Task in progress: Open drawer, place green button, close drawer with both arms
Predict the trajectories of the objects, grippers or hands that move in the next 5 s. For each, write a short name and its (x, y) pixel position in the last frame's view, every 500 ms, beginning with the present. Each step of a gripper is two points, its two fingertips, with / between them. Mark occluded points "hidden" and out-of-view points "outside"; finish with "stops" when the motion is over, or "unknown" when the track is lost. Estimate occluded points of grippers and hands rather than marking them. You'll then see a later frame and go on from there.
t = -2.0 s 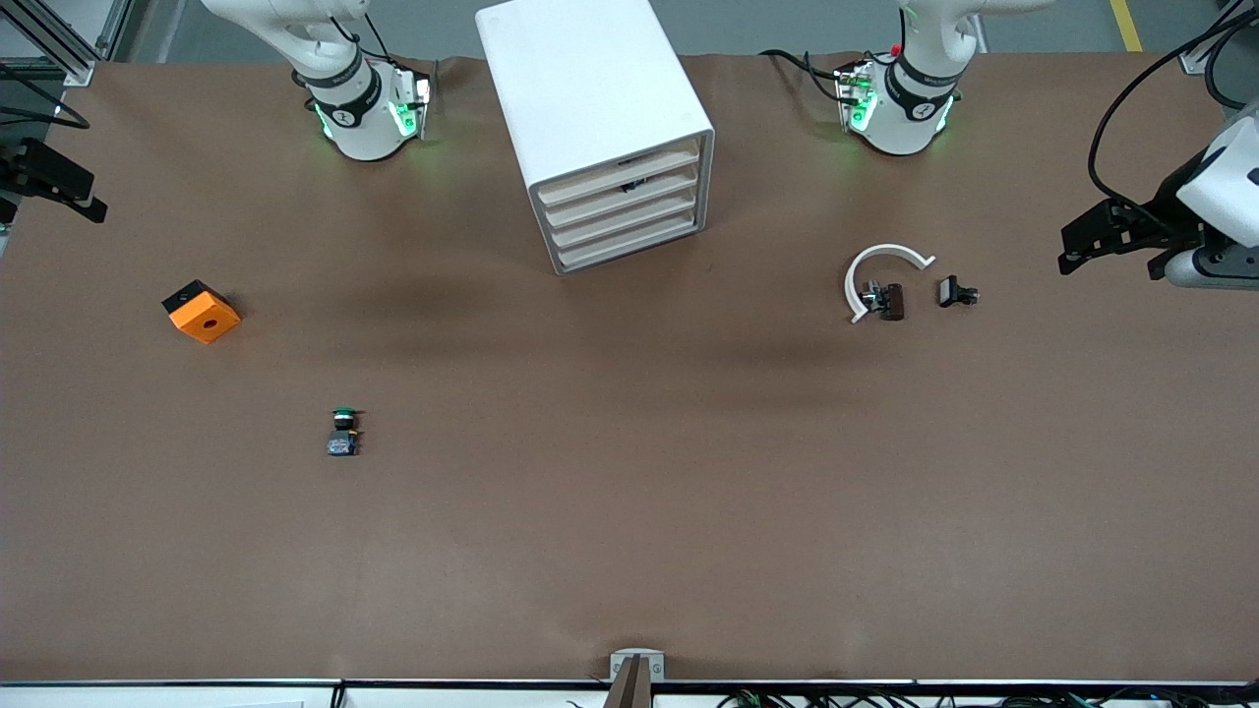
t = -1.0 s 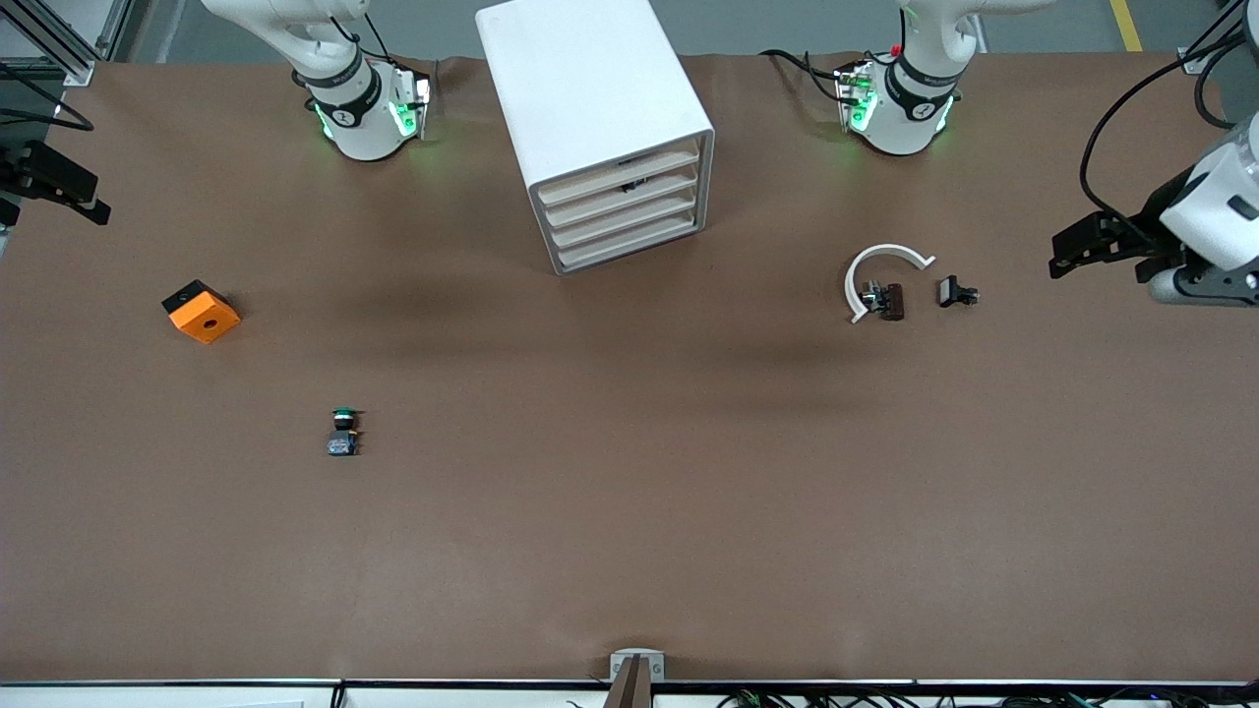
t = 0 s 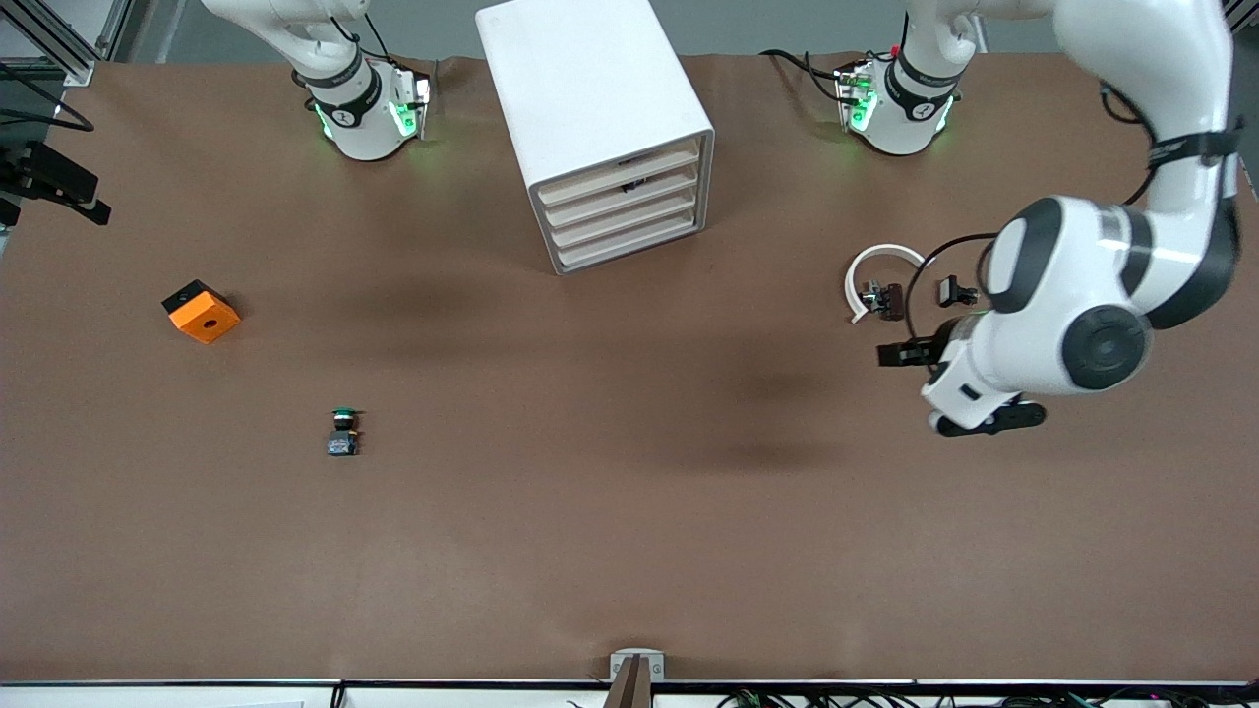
robot's left gripper: (887, 352)/(949, 343) (782, 352)/(833, 324) (724, 351)/(758, 303) (699, 345)/(713, 291) (697, 310)/(698, 270) (682, 254)/(682, 221) (681, 243)/(679, 218) (675, 225)/(674, 207) (670, 205)/(669, 190) (674, 188)/(674, 183) (674, 186)/(674, 184)
robot's right gripper: (20, 218)/(105, 218) (14, 219)/(100, 218) (31, 240)/(112, 240) (86, 309)/(157, 311) (117, 354)/(183, 357) (215, 419)/(272, 420) (262, 437)/(316, 438) (307, 440)/(357, 442) stops

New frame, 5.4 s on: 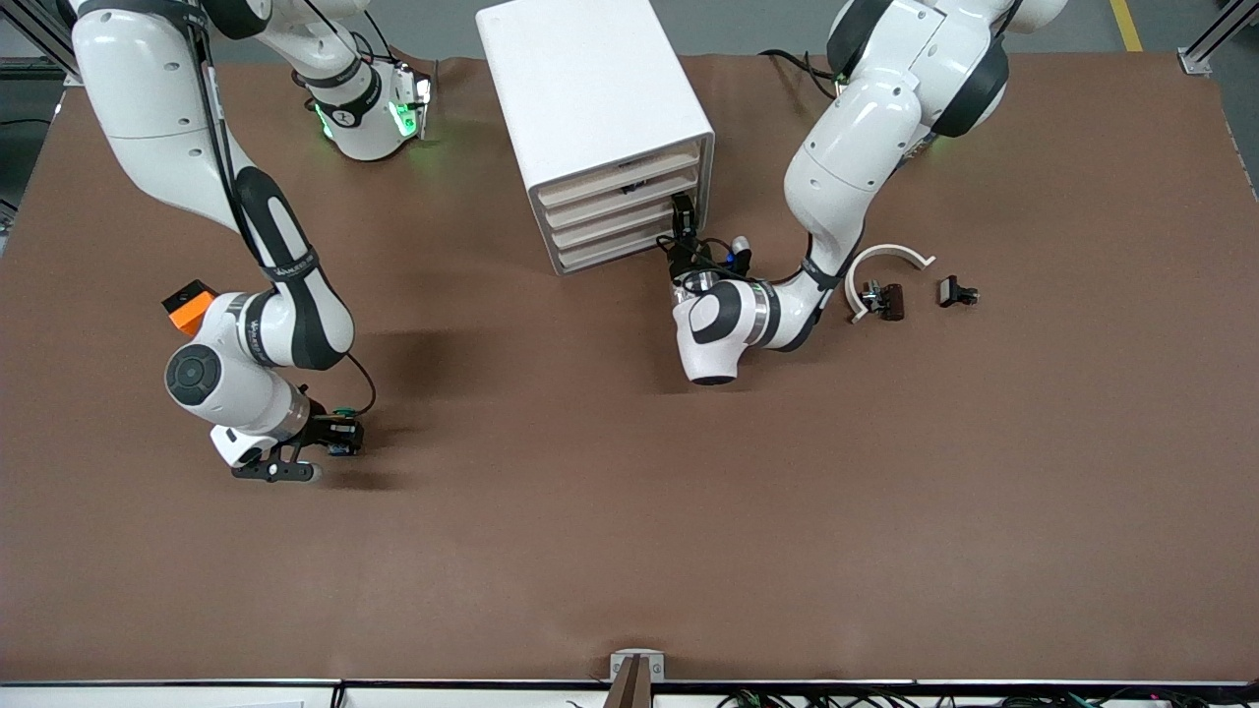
green push button: (344, 433) (344, 432) (358, 409) (473, 358) (534, 306) (600, 261) (637, 254) (660, 253) (668, 254) (672, 255) (676, 260)
white drawer: (618, 187) (634, 238) (637, 248) stops
robot's left gripper: (674, 189)/(674, 186) (698, 247)/(698, 244) (698, 260)/(698, 255) (698, 287)/(700, 266) (702, 316)/(720, 274) (711, 344)/(746, 303) (723, 409)/(765, 379) (708, 431)/(754, 407) (700, 439)/(748, 416) (693, 431)/(740, 410) (679, 408)/(727, 389)
robot's right gripper: (329, 442)/(356, 443) (332, 441)/(354, 442) (351, 417)/(373, 424) (458, 362)/(478, 376) (521, 302)/(538, 320) (581, 260)/(594, 279) (621, 251)/(632, 270) (645, 253)/(656, 271) (650, 250)/(661, 269) (654, 250)/(665, 268) (663, 254)/(675, 273)

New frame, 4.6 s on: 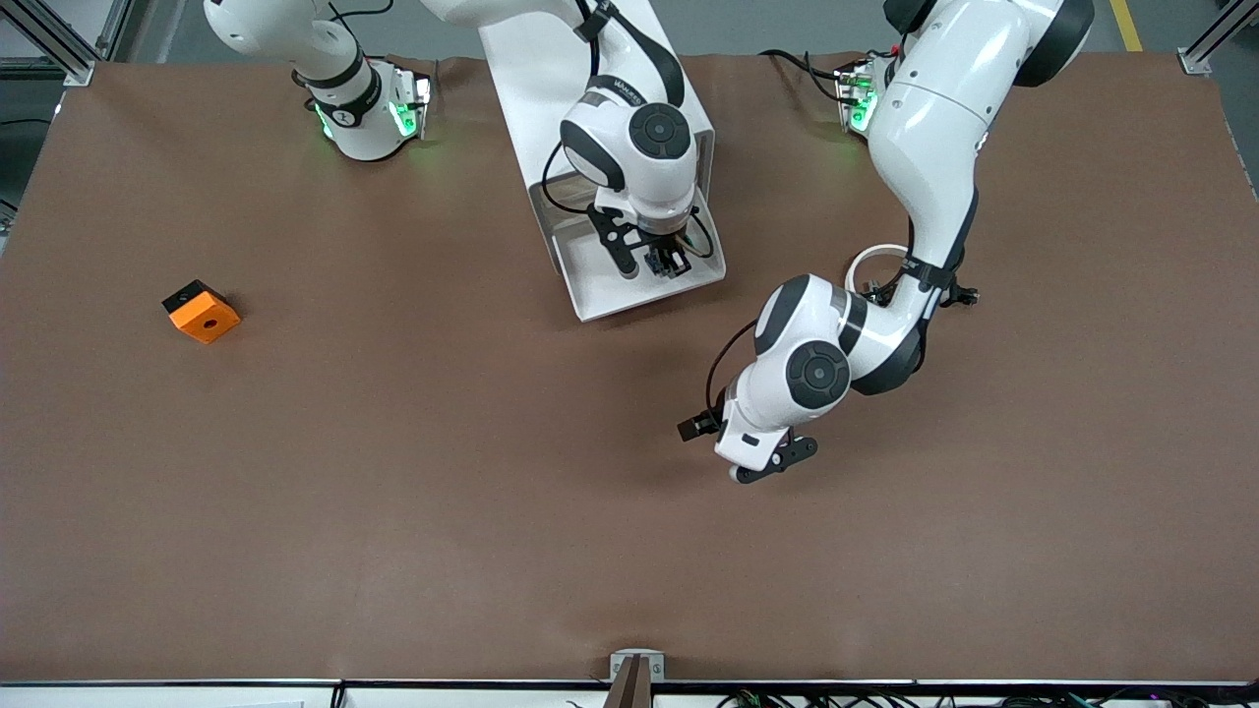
green push button: (673, 256) (677, 262) hidden hidden hidden hidden hidden hidden hidden (643, 205) (643, 205)
white drawer: (637, 250) (637, 250) (637, 250) (637, 250) (635, 241) (625, 212) (618, 188) stops
robot's left gripper: (689, 429)/(737, 409) (674, 401)/(722, 382) (650, 370)/(699, 353) (645, 332)/(695, 318) (628, 307)/(677, 297) (606, 277)/(656, 271) (592, 246)/(641, 244) (592, 244)/(641, 242) (617, 289)/(667, 281) (658, 337)/(708, 321) (706, 358)/(761, 340)
robot's right gripper: (656, 252)/(667, 270) (664, 251)/(679, 275) (640, 234)/(679, 270) (568, 228)/(628, 243) (461, 239)/(531, 245) (294, 294)/(369, 293) (161, 319)/(236, 318) (94, 314)/(172, 315) (66, 305)/(144, 308) (49, 293)/(129, 295) (29, 258)/(109, 261)

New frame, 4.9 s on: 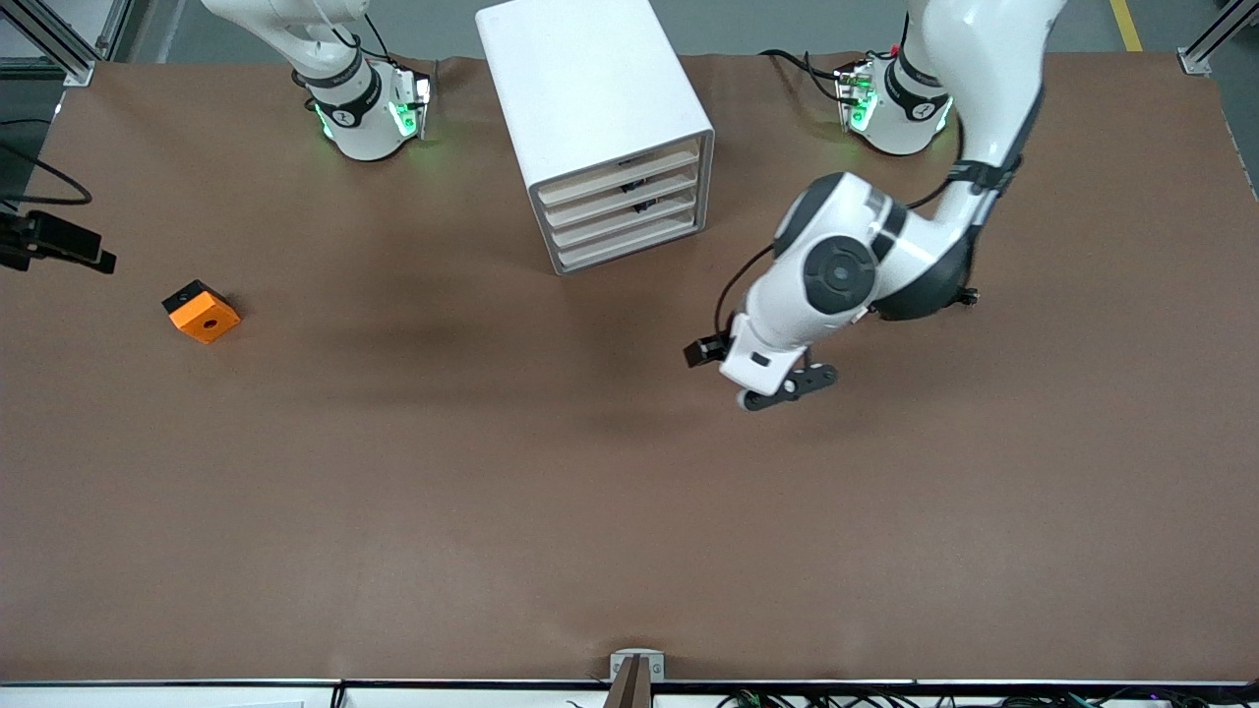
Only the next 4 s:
robot's left gripper: (696, 358)/(750, 340) (827, 349)/(891, 343) (972, 292)/(1041, 298) (1014, 263)/(1086, 269) (1028, 277)/(1103, 282) (1039, 306)/(1116, 315) (1038, 309)/(1114, 319) (1051, 306)/(1129, 311) (1055, 287)/(1133, 285)
robot's right gripper: (32, 264)/(111, 266) (25, 223)/(105, 225) (30, 208)/(109, 209) (30, 198)/(109, 199) (16, 189)/(99, 192) (10, 181)/(95, 184) (18, 181)/(101, 184) stops

